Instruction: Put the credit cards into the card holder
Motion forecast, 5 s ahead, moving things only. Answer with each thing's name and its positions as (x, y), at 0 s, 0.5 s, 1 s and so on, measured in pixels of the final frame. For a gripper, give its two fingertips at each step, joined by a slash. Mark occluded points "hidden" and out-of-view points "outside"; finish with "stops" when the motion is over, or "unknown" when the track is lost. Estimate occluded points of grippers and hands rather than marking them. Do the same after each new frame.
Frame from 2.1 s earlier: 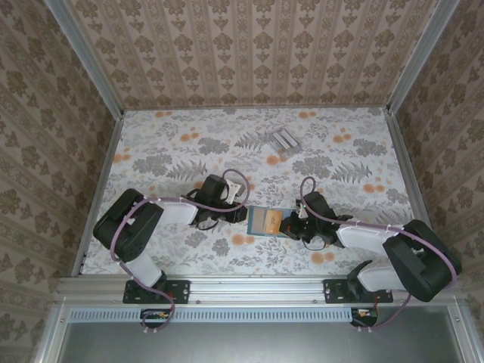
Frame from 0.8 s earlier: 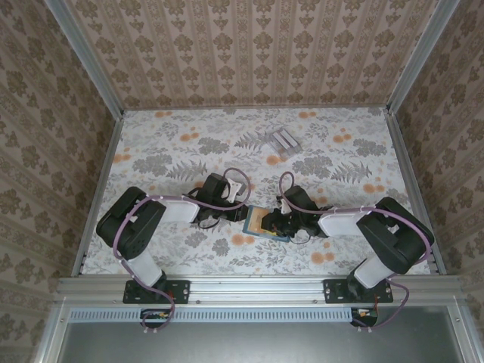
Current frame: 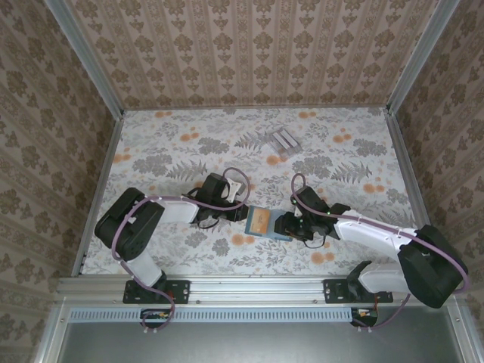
robot's left gripper: (248, 209)/(251, 210) (248, 209)/(251, 210) (247, 209)/(251, 210) (247, 209)/(250, 210) (247, 209)/(250, 210) (244, 207)/(247, 208) (236, 203)/(240, 204) stops
robot's right gripper: (275, 228)/(285, 232) (276, 228)/(282, 230) (272, 225)/(280, 228) (268, 223)/(273, 225) (264, 220)/(270, 224) (254, 211)/(260, 214) (233, 190)/(239, 193) (257, 187)/(267, 188) (275, 222)/(287, 225) (267, 221)/(278, 225) (242, 210)/(252, 213)

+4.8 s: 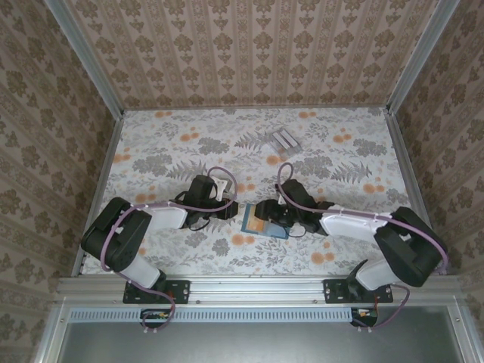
robot's left gripper: (236, 204)/(240, 205) (232, 199)/(237, 200) (236, 201)/(242, 203) (232, 202)/(243, 206) (223, 199)/(242, 205) stops
robot's right gripper: (254, 211)/(264, 215) (238, 204)/(248, 207) (261, 178)/(275, 180) (265, 144)/(291, 139) (273, 143)/(296, 135) (280, 141)/(302, 132) (284, 139)/(304, 129) (286, 139)/(300, 130) (287, 137)/(297, 131) (290, 134)/(291, 133) (289, 134)/(290, 134)

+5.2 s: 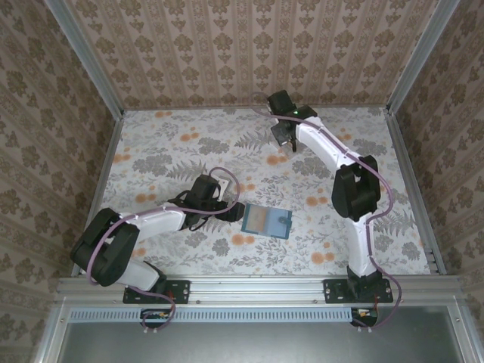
blue credit card: (281, 145) (282, 156) (283, 188) (281, 214) (274, 219) (270, 221) (268, 220) (267, 220) (266, 220) (265, 219) (261, 219)
robot's left gripper: (222, 199)/(244, 205) (215, 194)/(239, 198) (218, 199)/(240, 204) (228, 202)/(247, 207) (237, 207)/(250, 211) (241, 209)/(249, 211) stops
robot's right gripper: (288, 130)/(289, 130) (286, 148)/(286, 148) (293, 187)/(294, 187) (289, 216)/(289, 216) (281, 218)/(281, 218) (278, 220)/(278, 221) (276, 224)/(276, 224) (274, 221)/(275, 222) (274, 221)/(274, 221) (272, 222)/(272, 222) (266, 221)/(267, 221)

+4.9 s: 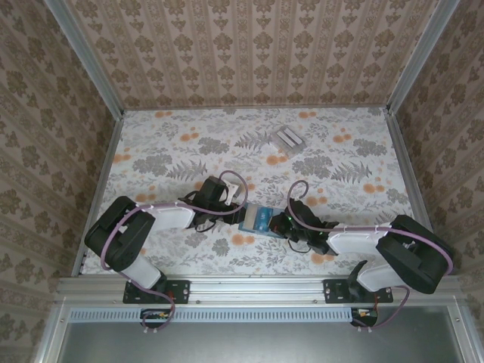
blue credit card: (263, 219) (255, 218) (248, 216) stops
robot's left gripper: (241, 209)/(247, 211) (242, 209)/(248, 210) (240, 208)/(246, 209) (232, 206)/(238, 206) (230, 206)/(238, 206) (233, 205)/(240, 205) (236, 205)/(242, 205) (241, 209)/(245, 209) stops
robot's right gripper: (269, 222)/(269, 222) (260, 223)/(261, 223) (253, 220)/(253, 220) (252, 219)/(256, 221) (263, 221)/(272, 225) (261, 229)/(269, 232) (266, 225)/(274, 229) (266, 228)/(273, 231) (266, 227)/(273, 230) (258, 225)/(262, 227) (253, 221)/(257, 222)

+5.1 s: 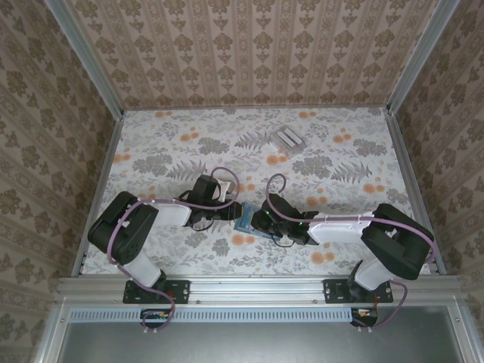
clear plastic card stand: (288, 141) (288, 141) (288, 141) (288, 141) (288, 141) (288, 141) (288, 141) (286, 152) stops
robot's left gripper: (241, 209)/(245, 209) (241, 209)/(245, 209) (237, 207)/(243, 207) (235, 207)/(244, 208) (232, 210)/(241, 211) (223, 203)/(233, 206) stops
robot's right gripper: (252, 219)/(256, 220) (243, 213)/(248, 215) (250, 198)/(258, 200) (267, 142)/(286, 141) (274, 140)/(286, 136) (272, 146)/(283, 142) (274, 148)/(275, 148) (263, 153)/(270, 153) (273, 141)/(286, 138) (273, 146)/(285, 142) (279, 148)/(290, 145)

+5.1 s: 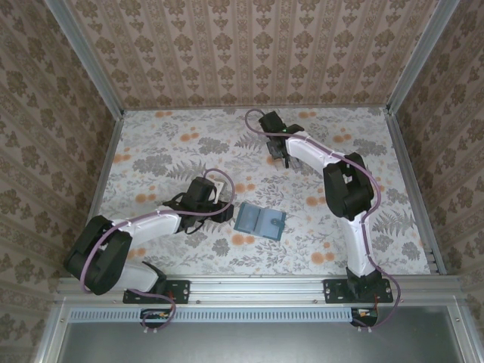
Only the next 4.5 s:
clear plastic card stand: (289, 154) (289, 154) (289, 154) (289, 154) (290, 154) (293, 154) (294, 154) (296, 153) (299, 150) (299, 150)
robot's left gripper: (223, 204)/(234, 206) (224, 204)/(234, 206) (224, 204)/(235, 206) (225, 204)/(236, 207) (226, 205)/(237, 207) (227, 207)/(238, 209) (228, 208)/(238, 211) (229, 211)/(240, 213) stops
robot's right gripper: (280, 148)/(291, 144) (283, 145)/(295, 141) (276, 149)/(292, 144) (283, 149)/(298, 144) (287, 148)/(300, 143) (291, 149)/(303, 143) (296, 146)/(302, 143) (299, 144)/(300, 144) (303, 147)/(304, 147) (291, 185)/(291, 185)

